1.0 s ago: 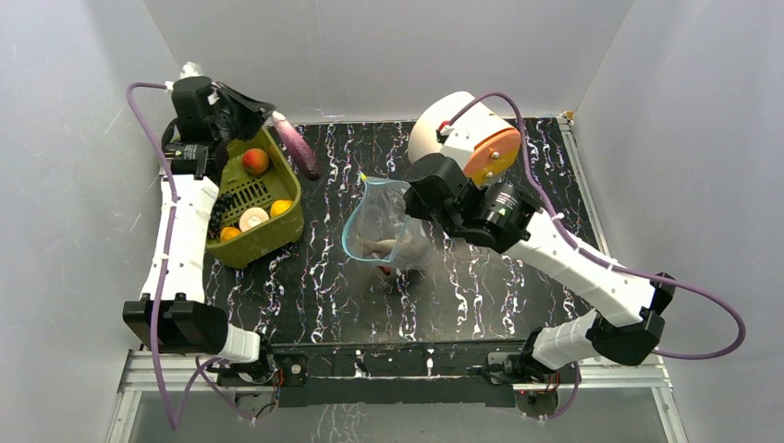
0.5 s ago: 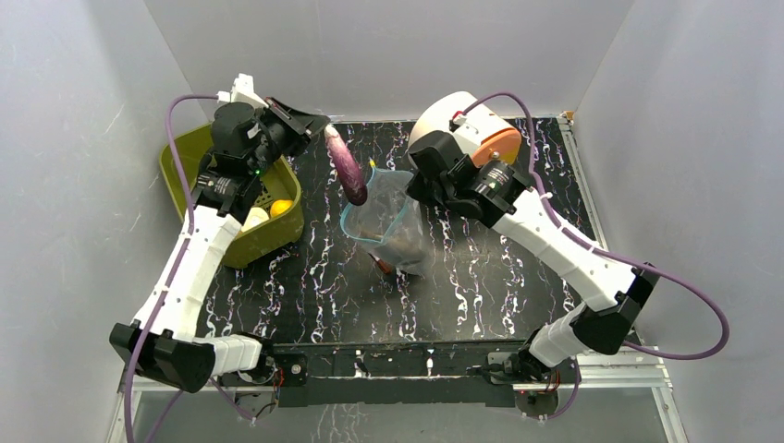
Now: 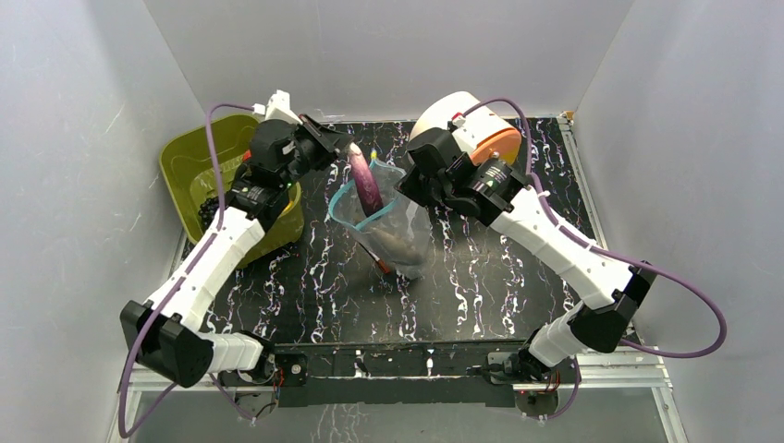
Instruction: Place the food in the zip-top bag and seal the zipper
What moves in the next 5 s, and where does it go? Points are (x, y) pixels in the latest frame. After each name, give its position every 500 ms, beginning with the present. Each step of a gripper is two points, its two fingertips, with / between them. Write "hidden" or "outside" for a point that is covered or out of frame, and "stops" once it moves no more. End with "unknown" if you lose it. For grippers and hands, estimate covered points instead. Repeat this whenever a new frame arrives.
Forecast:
purple eggplant: (366, 182) (387, 190) hidden hidden (435, 212) (441, 210) (441, 208) (439, 203) stops
clear zip-top bag with blue zipper: (385, 219) (384, 215) (392, 214) (401, 212) (411, 215) (421, 219) (422, 216) (422, 212) (422, 208) stops
grey toy fish: (394, 246) (390, 238) (394, 233) (399, 232) (408, 235) (417, 240) (418, 236) (417, 233) stops
robot's left gripper: (351, 137)/(351, 137) (378, 151)/(385, 148) (363, 151)/(385, 145) (350, 158)/(376, 154) (303, 151)/(327, 143) (241, 148)/(256, 135) (233, 166)/(249, 151) (238, 165)/(255, 151) (246, 167)/(260, 153) (245, 162)/(259, 149) (241, 164)/(253, 152)
robot's right gripper: (399, 186)/(399, 186) (403, 183)/(403, 183) (413, 183)/(413, 183) (423, 182)/(423, 182) (442, 190)/(442, 190) (448, 189)/(448, 189) (450, 187)/(450, 187) (446, 177)/(446, 177) (449, 174)/(449, 174) stops

